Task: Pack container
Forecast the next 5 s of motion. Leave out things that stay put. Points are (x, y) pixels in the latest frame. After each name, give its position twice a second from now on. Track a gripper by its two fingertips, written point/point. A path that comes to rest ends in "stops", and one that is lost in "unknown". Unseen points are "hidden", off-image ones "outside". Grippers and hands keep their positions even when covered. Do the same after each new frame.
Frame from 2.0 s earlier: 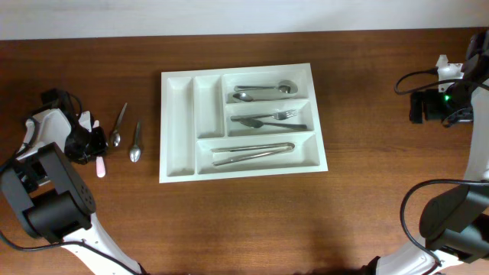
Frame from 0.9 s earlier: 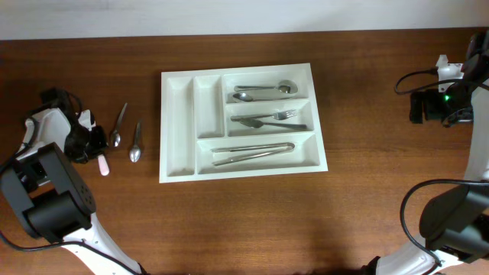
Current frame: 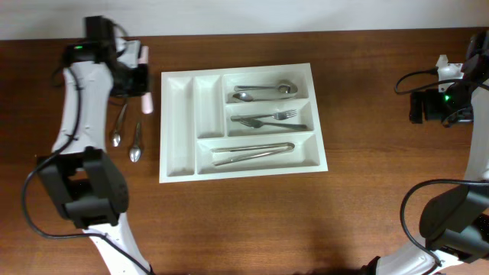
pink plastic knife: (145, 80) (169, 82) (193, 84) (208, 86) (207, 89) (207, 92) (208, 99) (210, 112) stops
robot's left gripper: (146, 89)/(149, 89) (207, 86)/(211, 86) (208, 86)/(211, 86) (206, 97)/(210, 97) (206, 102)/(209, 102) (206, 102)/(209, 102) (204, 102)/(210, 101) (203, 102)/(209, 101) (150, 102)/(169, 101) (105, 114)/(127, 112) (101, 119)/(129, 117)

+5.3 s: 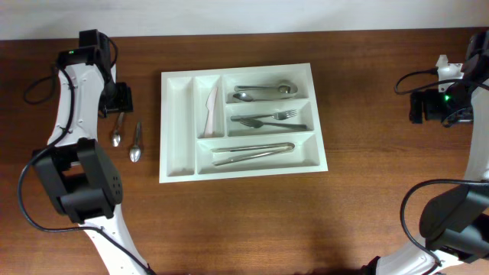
robot's left gripper: (97, 113)/(125, 110) (93, 116)/(120, 111) (102, 121)/(128, 118) (108, 123)/(132, 120) (107, 123)/(132, 120) (107, 125)/(132, 122) (109, 129)/(133, 126) (110, 132)/(134, 129) (109, 129)/(134, 126) (102, 125)/(127, 122) (103, 125)/(124, 122)

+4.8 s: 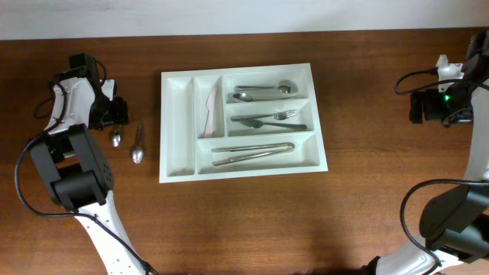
small metal spoon: (118, 126) (118, 126) (118, 126) (117, 126) (116, 124) (115, 115) (125, 101) (150, 108) (175, 114) (181, 120) (183, 127)
robot's left gripper: (103, 125)/(124, 122) (103, 125)/(125, 122) (103, 125)/(125, 122) (104, 125)/(123, 123) (114, 124)/(114, 124) (114, 121)/(114, 121) (140, 106)/(140, 106) (185, 112)/(185, 112) (182, 115)/(182, 115) (179, 122)/(186, 122) (164, 101)/(177, 100)

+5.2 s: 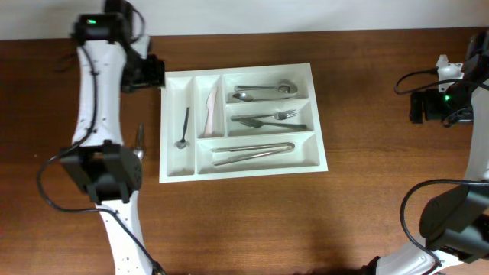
robot's left gripper: (135, 89)/(164, 86) (101, 97)/(138, 88) (64, 137)/(107, 125) (88, 128)/(124, 125) (117, 147)/(150, 147) (110, 145)/(144, 145) (110, 142)/(143, 142) (116, 140)/(149, 141) stops

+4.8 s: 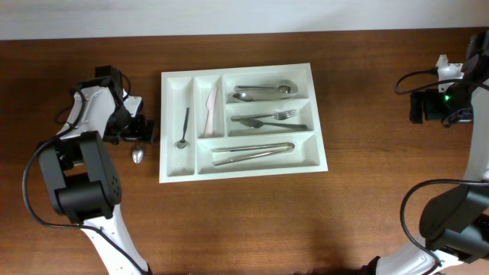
small metal spoon: (138, 144) (138, 144) (138, 144) (138, 144) (138, 144) (138, 144) (138, 144) (138, 144) (137, 143) (138, 141) (149, 126)
robot's left gripper: (116, 141)/(149, 142) (116, 142)/(150, 143) (117, 142)/(150, 144) (117, 142)/(150, 144) (117, 142)/(150, 144) (117, 144)/(150, 145) (121, 144)/(146, 145) (126, 140)/(140, 141) (131, 140)/(136, 141) (132, 141)/(133, 141) (127, 114)/(127, 114)

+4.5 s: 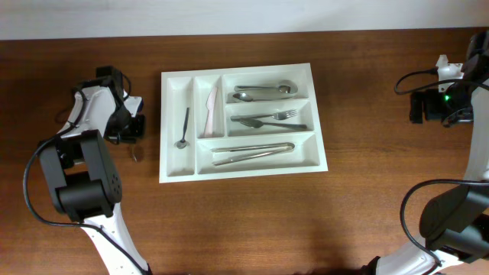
small metal spoon: (138, 141) (149, 126) (162, 115) (177, 118) (180, 120) (183, 123) stops
robot's left gripper: (132, 141)/(133, 141) (127, 114)/(127, 114) (166, 113)/(166, 113) (175, 114)/(179, 114) (164, 107)/(188, 107) (145, 91)/(183, 92) (101, 99)/(155, 104) (106, 174)/(160, 175) (143, 203)/(180, 191) (139, 190)/(178, 182) (160, 169)/(196, 179)

